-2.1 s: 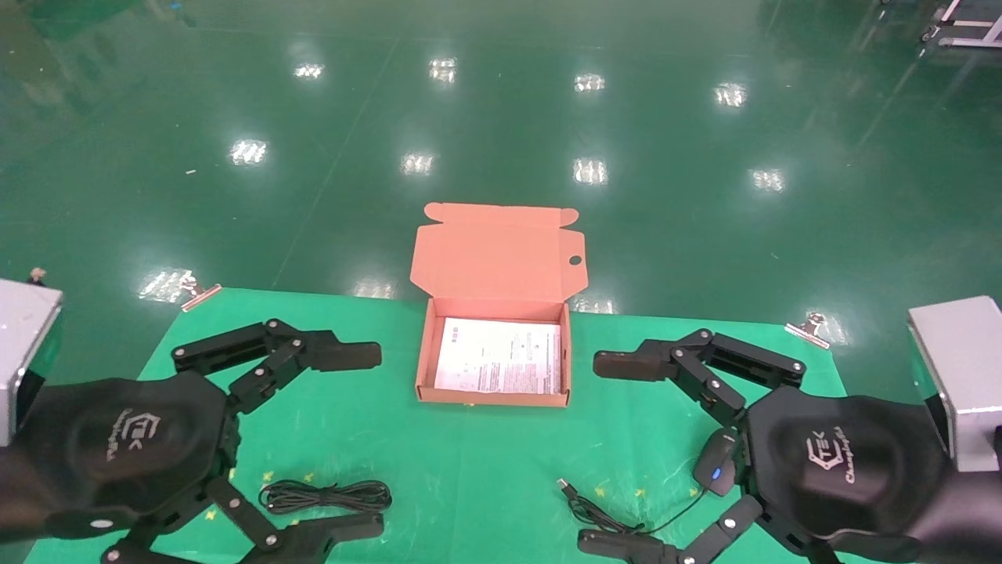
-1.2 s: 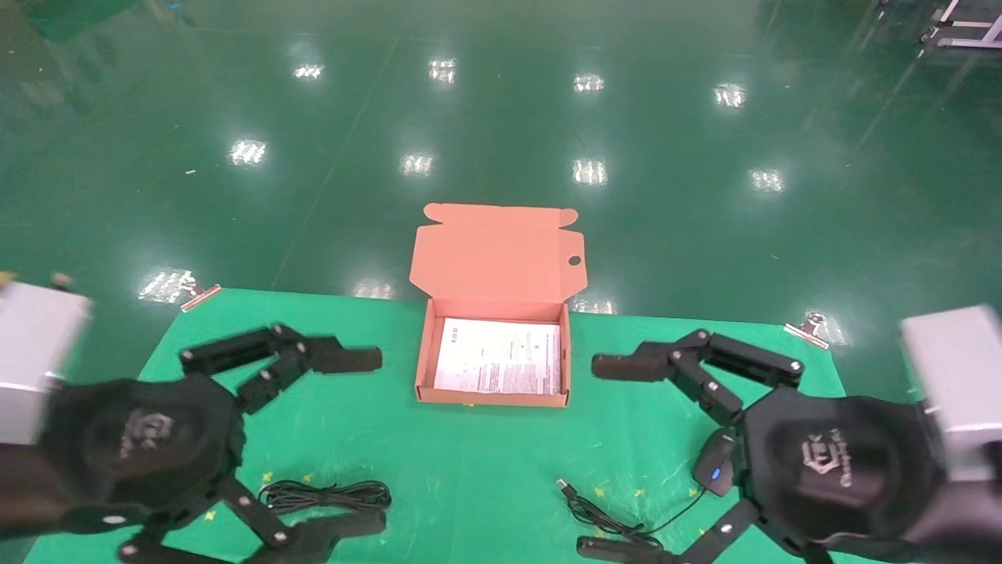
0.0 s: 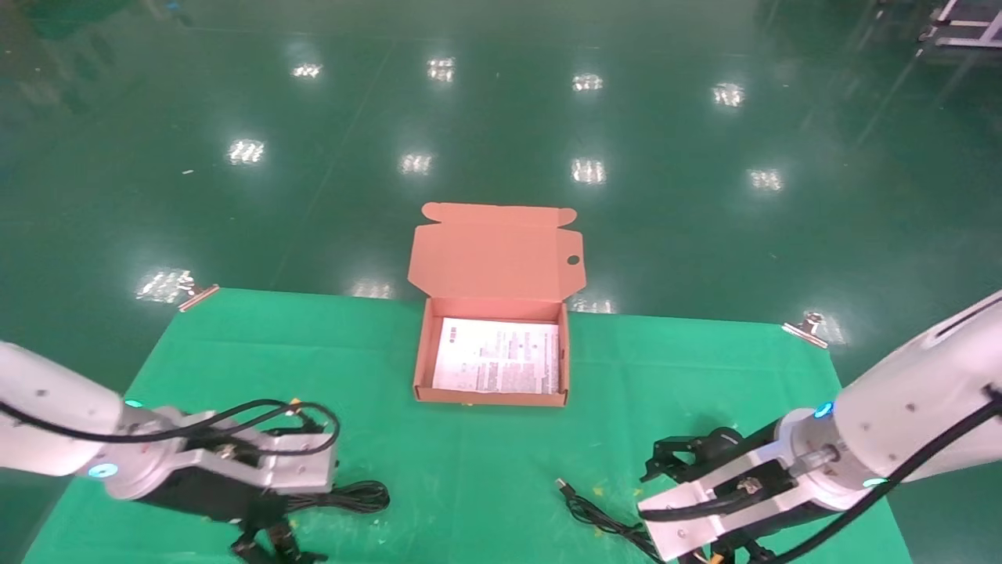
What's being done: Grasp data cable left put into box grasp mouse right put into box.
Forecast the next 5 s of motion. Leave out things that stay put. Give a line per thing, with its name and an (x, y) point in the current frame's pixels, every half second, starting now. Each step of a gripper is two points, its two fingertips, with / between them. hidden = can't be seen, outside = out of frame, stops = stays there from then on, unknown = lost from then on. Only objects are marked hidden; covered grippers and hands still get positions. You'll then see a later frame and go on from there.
coiled black data cable: (326, 497) (326, 497) (326, 497) (326, 497) (326, 497) (326, 497) (326, 491) (327, 481) (339, 327) (355, 193) (335, 165)
black wired mouse: (719, 461) (719, 461) (719, 461) (719, 461) (719, 461) (719, 461) (718, 455) (717, 447) (622, 316) (531, 220) (504, 234)
robot's left gripper: (323, 559)/(337, 483) (333, 546)/(335, 480) (328, 542)/(326, 481) (326, 531)/(324, 472) (326, 527)/(324, 470) (328, 522)/(327, 478) (330, 511)/(329, 490) (330, 479)/(330, 471) (338, 345)/(338, 337) (367, 209)/(366, 201) (349, 177)/(348, 168)
robot's right gripper: outside/(653, 498) outside/(650, 504) (640, 560)/(625, 492) (633, 562)/(620, 496) (638, 562)/(625, 501) (633, 555)/(623, 509) (628, 542)/(624, 522) (641, 485)/(640, 479) (641, 274)/(642, 268) (526, 118)/(527, 111) (493, 112)/(493, 105)

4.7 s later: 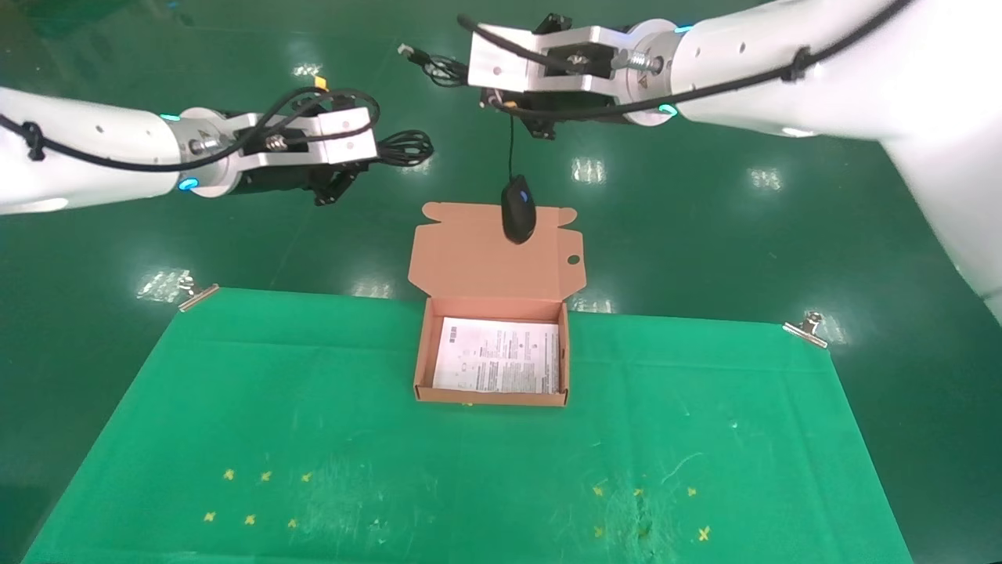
coiled black data cable: (359, 150) (319, 175) (279, 199) (272, 205) (273, 205) (276, 208) (308, 226) (382, 266) (457, 306) (501, 335) (501, 345)
black wired mouse: (518, 210) (495, 251) (471, 291) (452, 330) (464, 353) (476, 358) (478, 361) (480, 367) (483, 373) stops
robot's left gripper: (364, 180)/(363, 171) (331, 191)/(330, 183) (276, 218)/(275, 210) (269, 221)/(267, 213) (268, 222)/(266, 214) (268, 222)/(267, 214) (308, 243)/(307, 236) (393, 283)/(393, 276) (469, 316)/(469, 310) (500, 336)/(501, 329) (501, 337)/(501, 327)
robot's right gripper: (505, 101)/(506, 94) (487, 133)/(487, 126) (462, 208)/(462, 202) (436, 262)/(436, 256) (470, 299)/(471, 294) (477, 315)/(479, 310) (487, 319)/(490, 309) (535, 293)/(543, 267) (604, 280)/(621, 230) (630, 282)/(652, 219) (634, 279)/(655, 216)

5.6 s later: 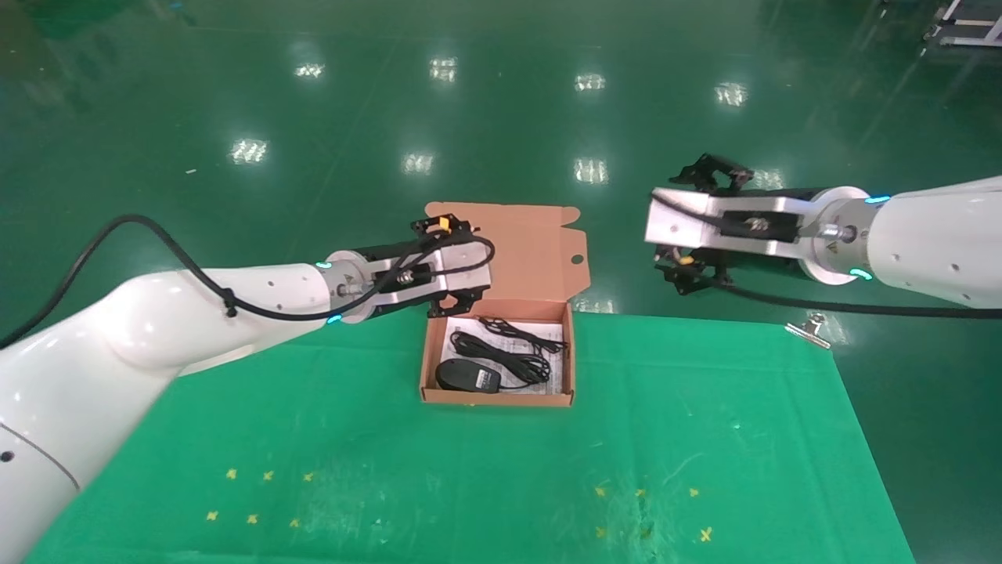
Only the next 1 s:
robot's left gripper: (478, 292)/(473, 258) (480, 328)/(462, 275) unknown
robot's right gripper: (650, 275)/(664, 208) (625, 354)/(643, 290) unknown

